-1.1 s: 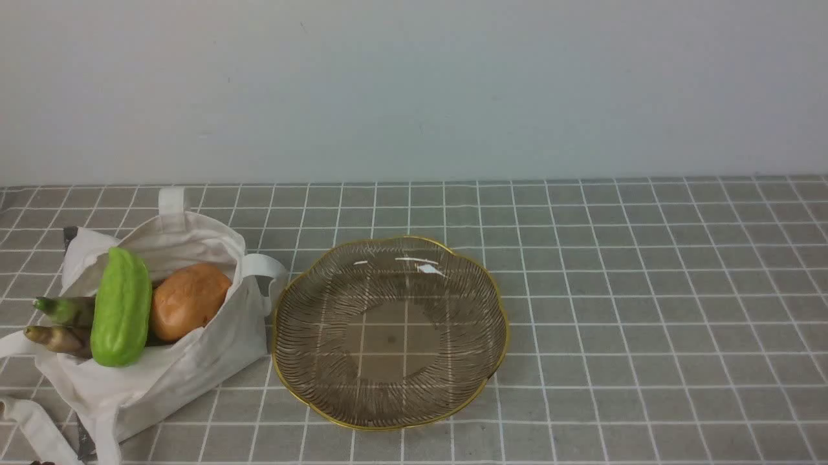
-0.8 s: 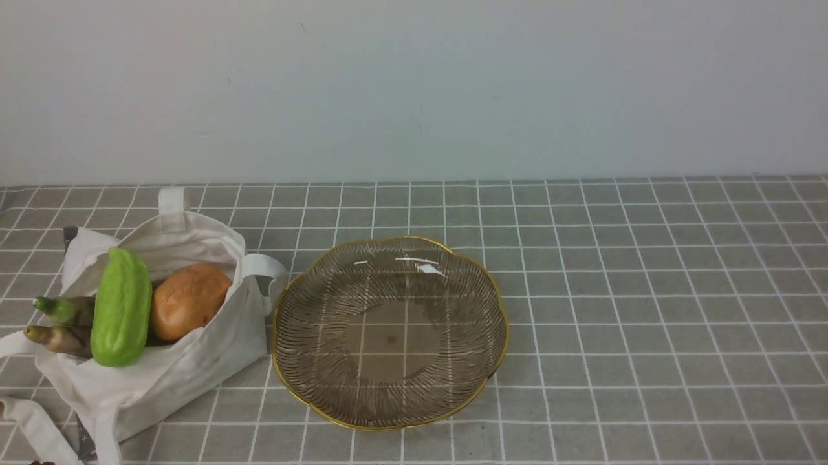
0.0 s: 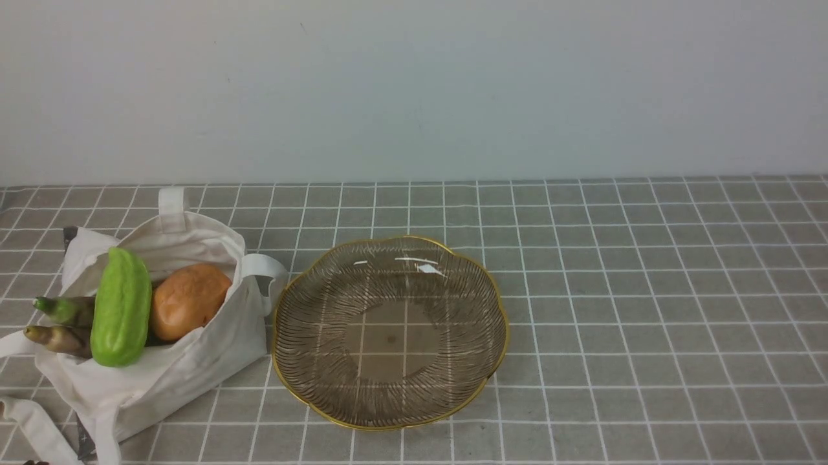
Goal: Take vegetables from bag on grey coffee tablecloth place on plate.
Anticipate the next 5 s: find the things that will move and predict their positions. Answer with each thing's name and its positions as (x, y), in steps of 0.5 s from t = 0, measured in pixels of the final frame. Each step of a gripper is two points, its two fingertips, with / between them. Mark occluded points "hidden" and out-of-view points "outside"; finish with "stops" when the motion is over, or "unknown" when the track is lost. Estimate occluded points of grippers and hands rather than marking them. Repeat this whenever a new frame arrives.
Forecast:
green cucumber: (122, 307) (122, 307) (122, 307) (122, 307) (122, 307) (121, 308) (118, 309) (194, 260) (371, 312) stops
robot's left gripper: outside (36, 436)/(36, 436) outside (64, 274)/(64, 274) (70, 272)/(72, 272) (72, 244)/(137, 250) (106, 274)/(141, 276) (211, 180)/(242, 183) (380, 270)/(407, 279) (366, 219)/(410, 229) outside

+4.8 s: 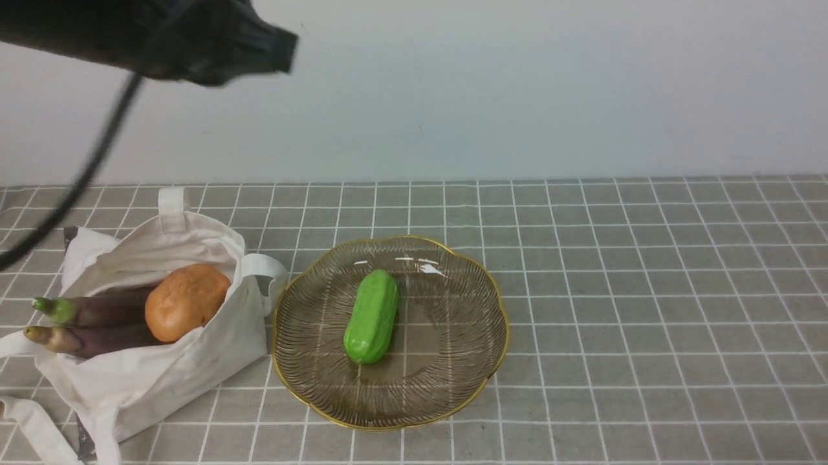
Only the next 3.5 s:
robot's left gripper: (283, 61)/(284, 61) outside outside (23, 417)/(23, 417) outside stops

